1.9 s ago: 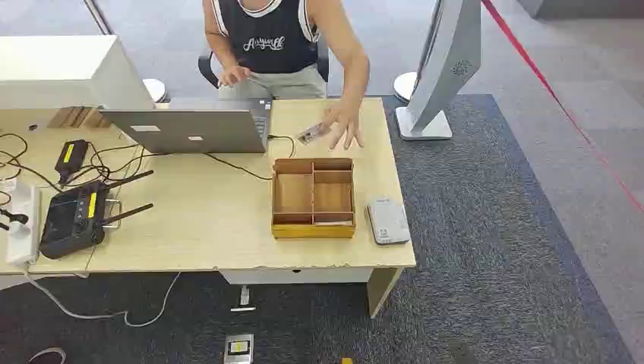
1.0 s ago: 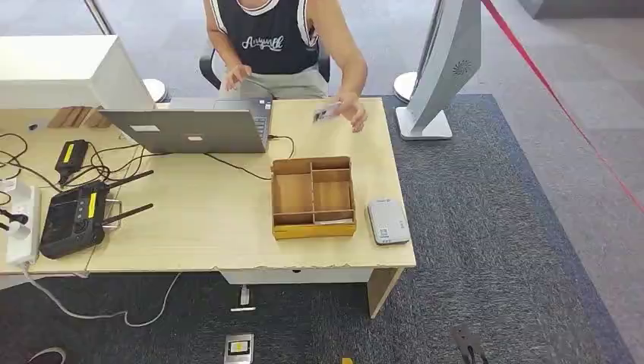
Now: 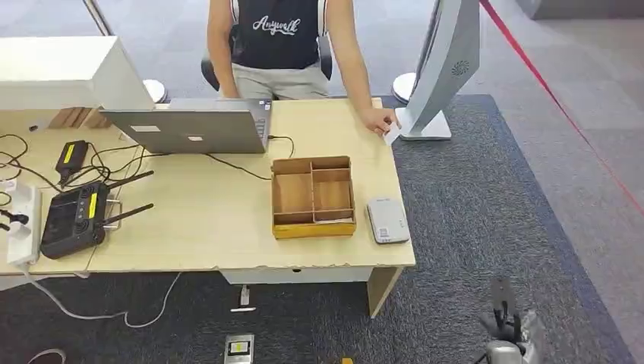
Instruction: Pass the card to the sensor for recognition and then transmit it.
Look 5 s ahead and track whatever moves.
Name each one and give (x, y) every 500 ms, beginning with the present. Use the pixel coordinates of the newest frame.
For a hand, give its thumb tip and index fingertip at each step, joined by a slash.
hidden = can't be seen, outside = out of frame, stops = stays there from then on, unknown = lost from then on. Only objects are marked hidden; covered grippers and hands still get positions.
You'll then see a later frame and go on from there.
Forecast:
white ID card with photo: (391, 133) (387, 133) (385, 119) (383, 94) (384, 85) (388, 100) (391, 115) (394, 124) (403, 139) (416, 177) (413, 205)
human hand on the right: (387, 131)/(399, 127) (384, 131)/(396, 128) (379, 114)/(392, 113) (374, 87)/(388, 86) (366, 76)/(379, 75) (354, 91)/(364, 89) (342, 105)/(349, 103) (334, 114)/(341, 113) stops
robot hand: (481, 321)/(528, 312) (496, 215)/(562, 192) (475, 155)/(534, 125) (431, 126)/(464, 95) (403, 110)/(419, 81) (399, 114)/(410, 91) (396, 117)/(401, 102) (394, 121)/(396, 110) (402, 139)/(404, 128) (415, 178)/(417, 166) (414, 204)/(416, 193)

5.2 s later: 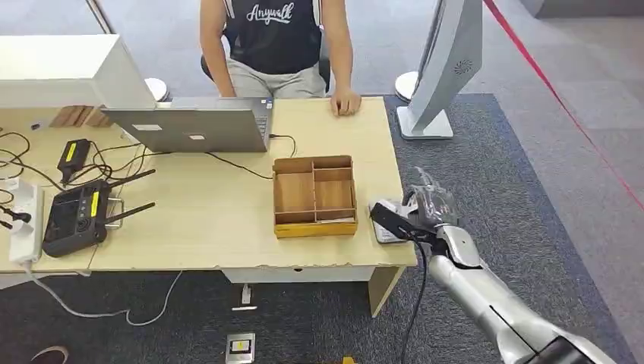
white ID card with photo: (406, 210) (402, 213) (401, 219) (402, 221) (402, 221) (409, 170) (406, 117) (396, 85) (383, 88) (375, 95) (361, 115)
human hand on the right: (335, 114)/(342, 115) (335, 114)/(342, 115) (334, 114)/(342, 115) (334, 114)/(342, 115) (334, 114)/(342, 115) (338, 100)/(346, 104) (352, 85)/(362, 90) (371, 76)/(384, 76) (372, 83)/(384, 83) (366, 89)/(379, 90) (359, 106)/(368, 109)
robot hand: (408, 207)/(410, 196) (404, 210)/(406, 199) (402, 216)/(404, 205) (404, 218)/(405, 208) (404, 218)/(405, 208) (408, 168)/(409, 157) (406, 116)/(407, 104) (397, 84)/(396, 72) (389, 87)/(389, 75) (384, 97)/(387, 56) (392, 94)/(392, 46)

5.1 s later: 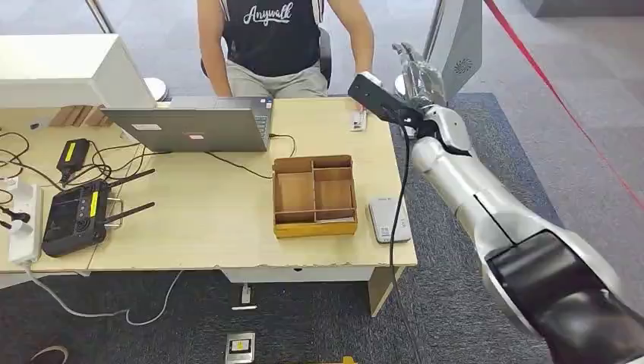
human hand on the left: (233, 108) (232, 108) (233, 108) (234, 108) (232, 108) (225, 108) (216, 108) stops
human hand on the right: (357, 110)/(366, 114) (354, 118)/(375, 124) (355, 118)/(381, 126) stops
robot hand: (394, 92)/(393, 45) (370, 165)/(368, 120) (360, 190)/(358, 136) (345, 212)/(342, 155) (324, 234)/(319, 180) (325, 238)/(318, 179) (329, 239)/(322, 183) (333, 239)/(326, 186) (338, 240)/(332, 188) stops

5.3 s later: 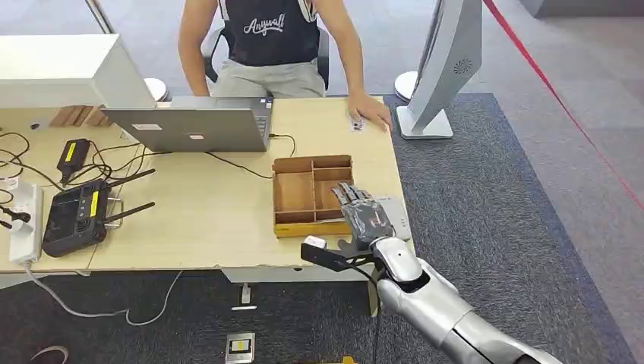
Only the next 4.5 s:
thin white card: (335, 220) (335, 220) (335, 220) (335, 220) (335, 219) (333, 214) (338, 193) (344, 153) (340, 120) (336, 87)
human hand on the right: (355, 119)/(384, 130) (355, 119)/(384, 130) (355, 119)/(384, 130) (355, 119)/(384, 130) (355, 119)/(384, 130) (355, 119)/(384, 130) (355, 116)/(382, 125) (354, 114)/(382, 121) stops
robot hand: (338, 241)/(333, 189) (336, 240)/(331, 189) (333, 237)/(328, 185) (333, 235)/(328, 188) (333, 224)/(329, 202) (332, 219)/(331, 208) (339, 197)/(338, 187) (347, 156)/(346, 144) (343, 123)/(340, 111) (338, 90)/(334, 79)

